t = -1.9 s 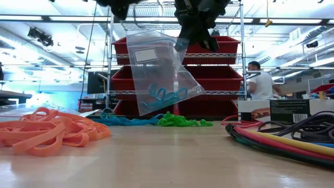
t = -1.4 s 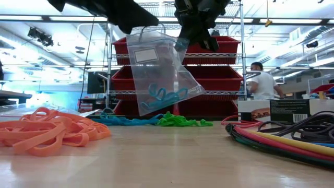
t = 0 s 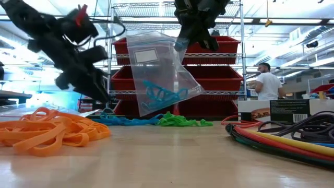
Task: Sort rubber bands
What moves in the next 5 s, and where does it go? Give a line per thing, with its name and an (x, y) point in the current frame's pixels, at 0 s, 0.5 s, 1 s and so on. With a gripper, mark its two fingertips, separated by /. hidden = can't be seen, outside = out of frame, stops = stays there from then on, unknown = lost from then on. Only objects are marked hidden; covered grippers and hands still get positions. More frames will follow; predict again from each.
clear zip bag with white label: (160, 74) (160, 74) (161, 75) (162, 76) (163, 76) (161, 75) (162, 75) (166, 79) stops
blue rubber band: (158, 92) (158, 92) (159, 94) (160, 96) (160, 97) (159, 97) (159, 98) (164, 102) stops
blue rubber band: (108, 115) (108, 115) (111, 85) (116, 36) (131, 11) (152, 35) (164, 65) (168, 97) stops
robot's left gripper: (110, 100)/(107, 102) (106, 116)/(103, 114) (112, 109)/(112, 109) (124, 42)/(124, 42) (137, 4)/(137, 4) (159, 22)/(159, 22) (159, 36)/(159, 36) (139, 77)/(137, 80) (109, 117)/(106, 116) (101, 120)/(101, 120) (117, 79)/(116, 79)

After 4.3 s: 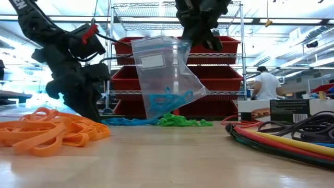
blue rubber band: (100, 121) (102, 122) (103, 123) (103, 123) (105, 123) (126, 57) (141, 2) (161, 40) (164, 65) (168, 96) (168, 96)
robot's left gripper: (99, 124)/(96, 124) (117, 91)/(116, 91) (99, 98)/(97, 98) (101, 121)/(97, 123) (104, 128)/(103, 128) (120, 52)/(120, 52) outside (162, 28)/(162, 28) (162, 37)/(161, 37) (146, 30)/(142, 31) (123, 85)/(120, 87)

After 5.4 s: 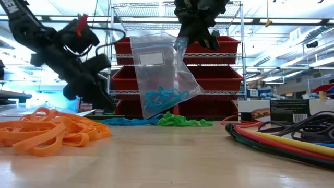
clear zip bag with white label: (162, 76) (163, 77) (163, 77) (163, 77) (162, 76) (160, 74) (160, 75) (160, 74) stops
blue rubber band: (160, 100) (161, 100) (161, 100) (161, 100) (160, 100) (157, 98) (158, 98) (157, 97) (157, 97) (155, 95) (155, 95)
blue rubber band: (114, 122) (115, 122) (122, 113) (135, 51) (145, 10) (158, 33) (161, 79) (160, 91) stops
robot's left gripper: (116, 109)/(114, 110) (118, 119)/(118, 120) (125, 102)/(125, 102) (138, 35)/(138, 35) outside (160, 14)/(160, 14) (160, 26)/(157, 23) (139, 29)/(134, 26) (119, 90)/(115, 93) (113, 116)/(110, 117) (115, 127)/(112, 129)

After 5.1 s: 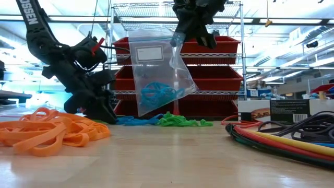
blue rubber band: (155, 95) (158, 97) (160, 99) stops
blue rubber band: (121, 120) (121, 107) (127, 10) (149, 20) (155, 36) (157, 58) (154, 92) stops
blue rubber band: (128, 122) (128, 122) (128, 122) (128, 122) (128, 122) (128, 122) (128, 122) (128, 122) (129, 122) (124, 122) (116, 96)
blue rubber band: (133, 122) (133, 122) (133, 122) (133, 122) (133, 122) (133, 122) (133, 122) (133, 122) (133, 122) (129, 122) (116, 111)
robot's left gripper: (114, 127)/(111, 129) (117, 99)/(117, 99) (125, 4)/(125, 4) (162, 1)/(162, 1) (160, 42)/(160, 42) (159, 36)/(157, 30) (136, 43)/(130, 39) (115, 102)/(111, 104) (122, 124)/(119, 126) (119, 130)/(119, 131) (114, 91)/(114, 91)

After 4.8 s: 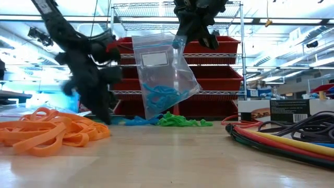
blue rubber band: (115, 121) (123, 68) (137, 30) (149, 15) (156, 35) (161, 51) (164, 65) (167, 76) stops
blue rubber band: (123, 121) (109, 109) (102, 117) (98, 121) (98, 121) (98, 121) (98, 121) (98, 121) (100, 121) (107, 107) (120, 54)
robot's left gripper: (108, 123)/(108, 123) (123, 39)/(123, 39) outside outside (167, 35)/(163, 24) (161, 38)/(155, 27) (126, 47)/(117, 42) (100, 110)/(91, 113) (104, 127)/(96, 129) (110, 119)/(110, 120) (128, 55)/(128, 55)

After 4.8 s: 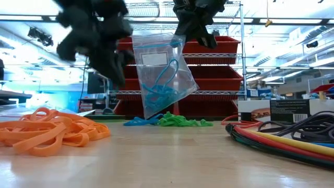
clear zip bag with white label: (162, 76) (162, 75) (161, 75) (162, 74) (162, 74) (170, 77) (182, 83) (182, 83) (181, 83) (179, 83) (175, 83)
blue rubber band: (160, 99) (159, 99) (159, 98) (159, 98) (159, 98) (165, 101) (175, 107) (175, 107) (174, 107) (173, 106) (169, 106)
blue rubber band: (162, 96) (162, 95) (161, 95) (161, 94) (161, 94) (167, 97) (177, 103) (177, 103) (177, 103) (176, 103) (171, 102)
blue rubber band: (168, 96) (167, 96) (166, 95) (166, 95) (166, 95) (172, 99) (182, 104) (181, 104) (181, 104) (180, 104) (175, 104)
blue rubber band: (162, 93) (161, 93) (161, 92) (161, 92) (161, 92) (167, 95) (177, 101) (177, 101) (177, 101) (176, 101) (171, 100)
blue rubber band: (154, 92) (153, 91) (153, 91) (153, 91) (153, 91) (160, 95) (171, 101) (171, 101) (171, 101) (170, 101) (165, 101)
blue rubber band: (167, 76) (166, 75) (166, 75) (167, 75) (167, 75) (175, 78) (187, 84) (186, 84) (186, 85) (185, 85) (182, 85)
blue rubber band: (116, 85) (127, 6) (145, 2) (151, 37) (158, 72) (166, 90) (175, 97) (175, 97) (174, 97) (173, 96) (169, 96)
blue rubber band: (136, 121) (136, 121) (136, 121) (136, 121) (136, 121) (136, 121) (136, 121) (134, 121) (132, 120) (131, 103) (136, 56)
robot's left gripper: (123, 85)/(123, 85) outside outside (172, 19)/(171, 19) (178, 21)/(170, 20) (148, 33)/(139, 32) (128, 95)/(124, 97) (132, 115)/(131, 116) (145, 128)/(145, 128) (138, 95)/(138, 95) (148, 35)/(148, 35)
robot's right gripper: (172, 46)/(172, 46) (171, 45)/(171, 45) (171, 45)/(171, 45) (172, 45)/(172, 45) (172, 45)/(172, 45) (174, 47)/(174, 47) (187, 59)/(187, 59) (186, 60)/(186, 60) (185, 58)/(185, 58) (183, 56)/(183, 56) (181, 55)/(181, 55)

